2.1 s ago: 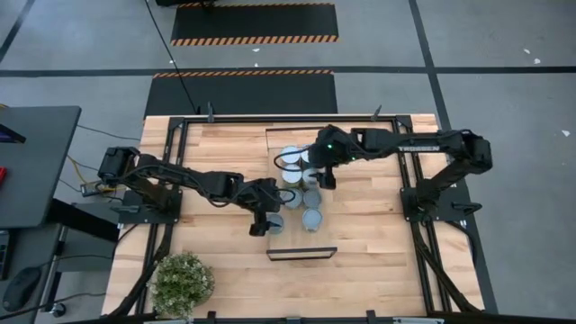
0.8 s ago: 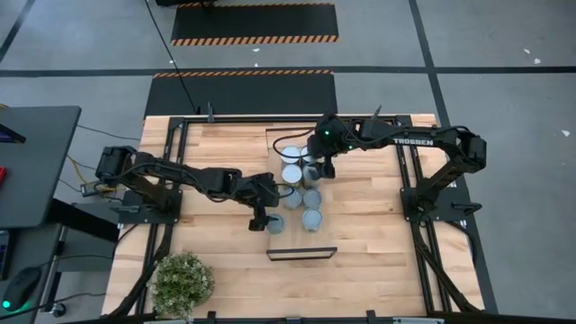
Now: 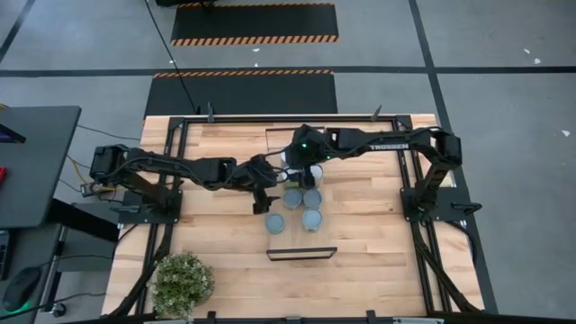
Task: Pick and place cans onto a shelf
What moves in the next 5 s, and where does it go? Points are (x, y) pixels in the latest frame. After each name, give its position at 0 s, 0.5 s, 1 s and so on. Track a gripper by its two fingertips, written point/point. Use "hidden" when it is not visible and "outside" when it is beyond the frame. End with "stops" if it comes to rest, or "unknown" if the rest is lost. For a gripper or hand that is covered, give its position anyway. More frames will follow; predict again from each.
robot's left gripper: (278, 175)/(280, 196) (277, 177)/(278, 198) (280, 191)/(279, 212) (285, 190)/(284, 209) (290, 195)/(290, 199) (294, 201)/(294, 201) (293, 199)/(293, 199) (292, 195)/(292, 196) (292, 190)/(292, 190) (289, 191)/(289, 191) (291, 194)/(291, 195)
robot's right gripper: (289, 176)/(287, 155) (289, 169)/(288, 149) (301, 188)/(299, 166) (315, 198)/(314, 177) (313, 198)/(313, 193) (311, 198)/(311, 197) (312, 201)/(312, 201) (313, 196)/(313, 196) (312, 190)/(312, 189) (310, 196)/(310, 196) (323, 200)/(323, 199)

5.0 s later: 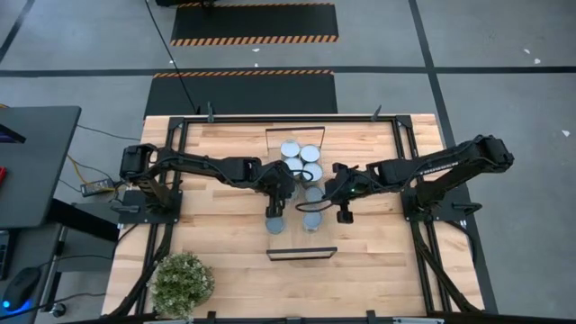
short tin can: (275, 224) (275, 224) (275, 224) (275, 224) (275, 224) (275, 224) (275, 224) (275, 225) (278, 226) (284, 228) (290, 231)
robot's left gripper: (291, 194)/(291, 195) (291, 196)/(291, 197) (292, 199)/(292, 200) (292, 219)/(292, 219) (299, 231)/(299, 231) (305, 227)/(305, 227) (305, 221)/(305, 222) (296, 227)/(296, 228) (271, 226)/(271, 226) (268, 218)/(268, 219) (262, 216)/(262, 216)
robot's right gripper: (323, 200)/(323, 199) (324, 207)/(324, 207) (322, 205)/(322, 205) (324, 212)/(324, 211) (327, 225)/(326, 224) (321, 230)/(320, 229) (318, 227)/(318, 226) (321, 229)/(321, 229) (325, 227)/(325, 226) (324, 225)/(324, 224) (335, 218)/(335, 218)

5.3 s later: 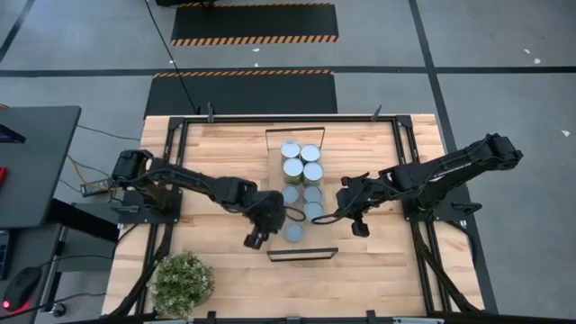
short tin can: (293, 232) (304, 235) (311, 238) stops
robot's left gripper: (277, 230)/(277, 231) (283, 230)/(283, 230) (290, 237)/(289, 238) (283, 228)/(283, 228) (285, 227)/(285, 228) (274, 212)/(274, 212) (259, 187)/(259, 187) (242, 180)/(242, 180) (233, 178)/(233, 178) (229, 179)/(229, 179) (229, 178)/(229, 180)
robot's right gripper: (334, 217)/(334, 217) (333, 217)/(333, 216) (336, 219)/(336, 219) (331, 204)/(331, 204) (323, 196)/(323, 196) (331, 193)/(331, 193) (338, 176)/(338, 176) (351, 159)/(351, 159) (356, 157)/(357, 157) (361, 152)/(362, 151) (362, 149)/(363, 148)

